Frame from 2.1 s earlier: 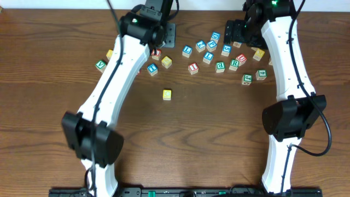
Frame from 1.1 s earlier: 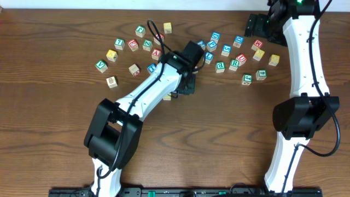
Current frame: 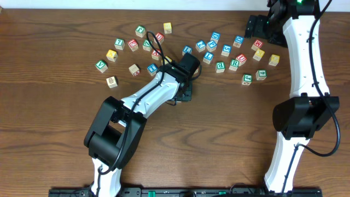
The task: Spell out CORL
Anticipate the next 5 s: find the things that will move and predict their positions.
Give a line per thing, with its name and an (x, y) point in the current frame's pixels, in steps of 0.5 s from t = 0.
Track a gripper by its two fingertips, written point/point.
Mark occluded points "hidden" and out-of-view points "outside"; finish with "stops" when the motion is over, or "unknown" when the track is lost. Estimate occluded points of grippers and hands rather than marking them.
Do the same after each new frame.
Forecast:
robot's left gripper: (175, 98)/(184, 98) (175, 98)/(185, 98) (175, 78)/(186, 78) (149, 68)/(161, 67) (140, 66)/(152, 65) (140, 66)/(152, 65) (140, 66)/(152, 65) (139, 66)/(151, 65) (133, 65)/(146, 64) (127, 64)/(140, 63) (128, 65)/(140, 64)
robot's right gripper: (248, 35)/(276, 42) (248, 35)/(276, 42) (248, 36)/(275, 42) (235, 37)/(262, 42) (216, 41)/(243, 43) (206, 44)/(233, 44) (206, 44)/(233, 44) (206, 44)/(233, 44) (206, 43)/(233, 43) (206, 42)/(232, 43) (213, 45)/(238, 49)

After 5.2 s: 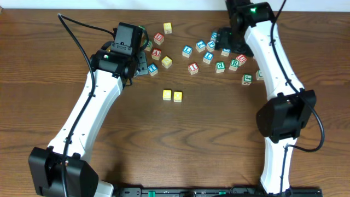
green R block: (234, 65) (234, 65) (234, 65) (234, 65) (234, 65) (234, 65) (234, 65) (235, 62) (231, 61) (207, 80) (196, 91)
robot's right gripper: (221, 48)/(243, 52) (226, 53)/(246, 58) (227, 51)/(246, 56) (227, 51)/(243, 55) (226, 56)/(240, 60) (231, 59)/(243, 63) (232, 61)/(240, 63) (233, 61)/(239, 62) (232, 54)/(237, 55) (200, 78)/(205, 78) (192, 89)/(197, 88)

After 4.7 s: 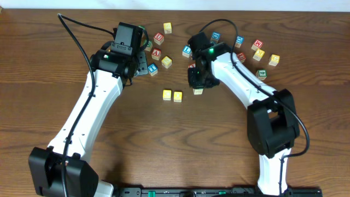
green R block: (198, 89) (194, 92) (192, 95) stops
robot's right gripper: (195, 86)/(200, 86) (191, 89)/(196, 89) (189, 92)/(194, 92) (188, 92)/(193, 92) (187, 93)/(192, 93) (187, 94)/(192, 94) (187, 94)/(193, 94) (186, 95)/(193, 94) (185, 92)/(194, 92) (186, 75)/(196, 75) (192, 63)/(203, 63)

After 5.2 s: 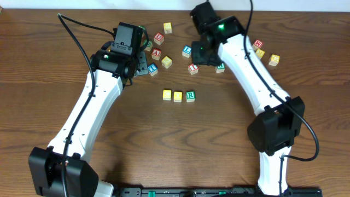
blue L block: hidden (208, 57) (208, 57) (208, 57) (208, 57) (208, 57) (208, 57) (208, 58) (209, 59) (212, 58) (211, 83)
robot's right gripper: (199, 59)/(211, 60) (211, 54)/(226, 55) (209, 43)/(224, 45) (205, 43)/(220, 45) (204, 47)/(217, 49) (205, 50)/(216, 52) (206, 54)/(215, 56) (206, 55)/(214, 57) (208, 56)/(212, 57) (210, 55)/(214, 55) (210, 82)/(214, 81)

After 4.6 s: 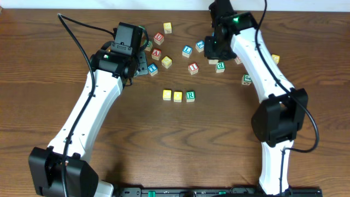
blue L block: (213, 58) (210, 89) (206, 92) (202, 94) stops
robot's left gripper: (128, 66)/(140, 64) (128, 65)/(140, 64) (128, 65)/(140, 64) (128, 65)/(140, 64) (128, 65)/(140, 64) (128, 65)/(140, 64) (128, 65)/(140, 64) (127, 68)/(140, 66) (132, 74)/(144, 72) (136, 81)/(148, 79) (140, 84)/(150, 83)
robot's right gripper: (212, 57)/(216, 58) (207, 87)/(212, 87) (199, 91)/(204, 91) (198, 95)/(205, 94) (197, 98)/(204, 97) (197, 98)/(203, 98) (196, 97)/(205, 96) (206, 83)/(216, 83) (208, 87)/(218, 87) (207, 90)/(218, 91) (208, 92)/(218, 92)

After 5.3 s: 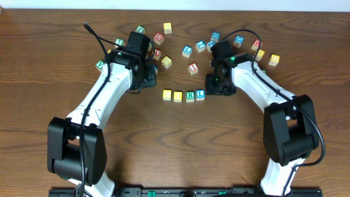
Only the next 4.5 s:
yellow C block: (167, 95) (167, 95) (167, 95) (167, 95) (167, 95) (170, 96) (173, 96) (174, 96) stops
yellow O block: (178, 97) (178, 97) (178, 97) (178, 97) (178, 97) (179, 97) (181, 97) (183, 97) stops
robot's left gripper: (141, 85)/(151, 84) (144, 90)/(153, 88) (150, 93)/(158, 92) (151, 94)/(158, 93) (152, 97)/(158, 96) (160, 99)/(165, 99) (162, 99)/(167, 99) (165, 100)/(170, 99) (167, 98)/(172, 98) (164, 100)/(169, 99)
robot's right gripper: (207, 92)/(218, 93) (207, 94)/(217, 95) (205, 95)/(215, 95) (203, 95)/(213, 96) (201, 96)/(211, 97) (201, 96)/(211, 96) (201, 96)/(211, 97) (203, 95)/(213, 96) (206, 96)/(214, 96) (206, 96)/(215, 97)

